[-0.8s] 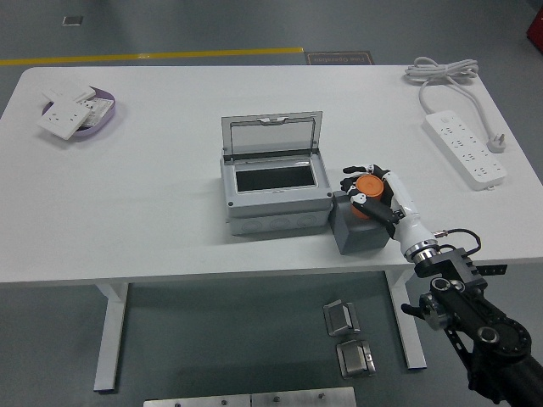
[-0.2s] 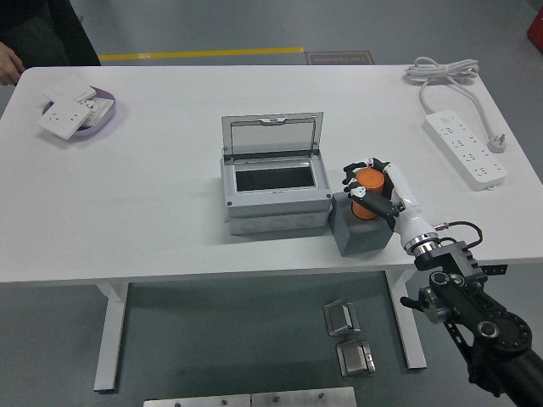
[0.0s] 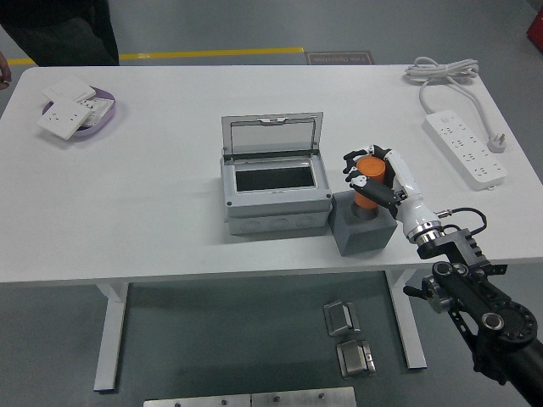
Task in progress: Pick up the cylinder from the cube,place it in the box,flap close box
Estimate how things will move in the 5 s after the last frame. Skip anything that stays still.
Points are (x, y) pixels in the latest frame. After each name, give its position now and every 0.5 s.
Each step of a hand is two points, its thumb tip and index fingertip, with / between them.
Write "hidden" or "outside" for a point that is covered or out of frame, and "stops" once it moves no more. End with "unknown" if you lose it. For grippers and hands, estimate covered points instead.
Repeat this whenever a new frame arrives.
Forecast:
orange cylinder: (369, 182) (292, 161) (250, 173) (265, 164) (265, 165) (262, 166) (285, 177) (299, 184) stops
transparent box flap: (272, 135) (272, 135) (272, 135) (272, 137) (272, 137) (272, 137) (272, 137) (272, 137) (272, 137) (272, 139) (271, 148)
white and black robot hand: (350, 181)/(344, 157) (273, 179)/(265, 153) (240, 195)/(227, 166) (257, 187)/(246, 163) (256, 187)/(244, 163) (250, 188)/(235, 159) (238, 171)/(228, 143) (229, 134)/(226, 107) (245, 104)/(248, 82) (268, 130)/(272, 110) (257, 158)/(256, 133)
human hand on the left: (10, 79)/(4, 87) (101, 65)/(91, 73) (163, 36)/(161, 42) (165, 47)/(163, 55) stops
human hand on the right: outside (232, 54)/(249, 64) (260, 121)/(269, 141) (260, 124)/(261, 146) (259, 124)/(260, 148) stops

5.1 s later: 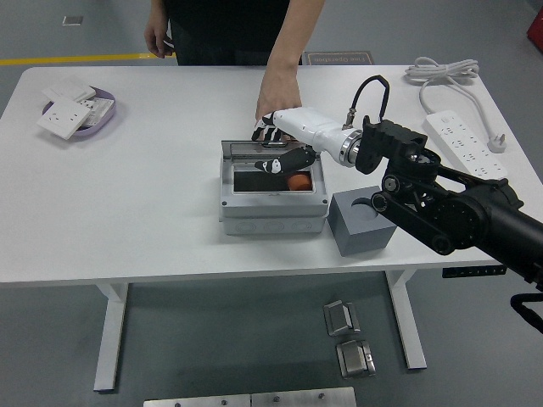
transparent box flap: (271, 151) (271, 156) (271, 161) (272, 181) stops
white and black robot hand: (255, 165)/(253, 139) (245, 168)/(244, 141) (257, 179)/(252, 148) (259, 192)/(255, 161) (290, 160)/(291, 132) (347, 147)/(340, 112) (372, 140)/(361, 102) (373, 140)/(362, 101) (376, 142)/(365, 101) stops
human hand on the left: (164, 50)/(161, 58) (166, 37)/(165, 45) (117, 31)/(116, 40) (70, 22)/(73, 32) outside outside outside outside outside outside outside
human hand on the right: (257, 122)/(259, 149) (253, 119)/(257, 147) (246, 118)/(255, 146) (232, 121)/(256, 152) (109, 116)/(127, 120) outside outside outside outside outside outside

